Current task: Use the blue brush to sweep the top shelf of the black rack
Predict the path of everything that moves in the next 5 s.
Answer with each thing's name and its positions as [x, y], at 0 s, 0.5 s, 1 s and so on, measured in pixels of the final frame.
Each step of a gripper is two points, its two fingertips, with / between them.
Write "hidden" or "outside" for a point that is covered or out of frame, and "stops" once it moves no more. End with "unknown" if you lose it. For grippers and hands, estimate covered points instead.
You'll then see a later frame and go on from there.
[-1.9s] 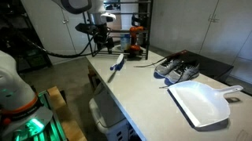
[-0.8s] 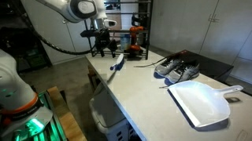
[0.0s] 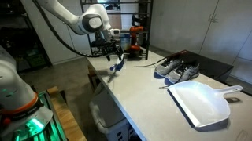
blue and white brush: [118, 63] [118, 63] [118, 63] [118, 63] [118, 63] [119, 63] [118, 62] [117, 54] [108, 37] [100, 20] [98, 16]
gripper: [120, 61]/[110, 62] [120, 61]/[110, 61] [123, 60]/[112, 60] [124, 59]/[114, 59] [125, 59]/[115, 59] [124, 61]/[117, 61] [124, 62]/[119, 61] [123, 53]/[118, 53] [119, 38]/[114, 39] [108, 13]/[103, 16] [104, 9]/[99, 12]

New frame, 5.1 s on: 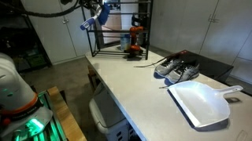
blue and white brush: [98, 16] hidden hidden hidden [95, 2] [96, 3] [102, 5] [109, 7] [119, 10] [125, 7] [127, 4]
gripper: [105, 9]/[99, 12] outside outside outside outside outside outside/[100, 0] outside/[109, 1] [128, 5]/[122, 5] outside outside

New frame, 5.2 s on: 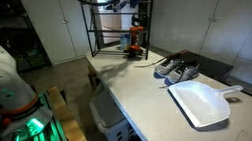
blue and white brush: [128, 3] [130, 4] [131, 5] [123, 4] [113, 4] [104, 4] [95, 3] [95, 2] [103, 14] [114, 35] [123, 53]
gripper: outside outside outside outside outside/[107, 0] [105, 1]/[99, 1] outside outside [109, 7]/[101, 6] [125, 35]/[118, 34] [135, 53]/[130, 51]

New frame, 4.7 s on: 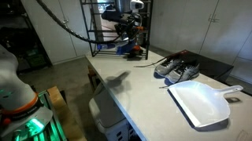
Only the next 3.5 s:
blue and white brush: [119, 47] [126, 57] [128, 60] [127, 64] [129, 70] [132, 72] [134, 71] [134, 71]
gripper: [130, 45]/[124, 43] [137, 58]/[133, 56] [138, 58]/[133, 57] [137, 65]/[132, 63] [138, 71]/[134, 69] [140, 73]/[136, 70] [146, 69]/[137, 64] [142, 58]/[131, 54]

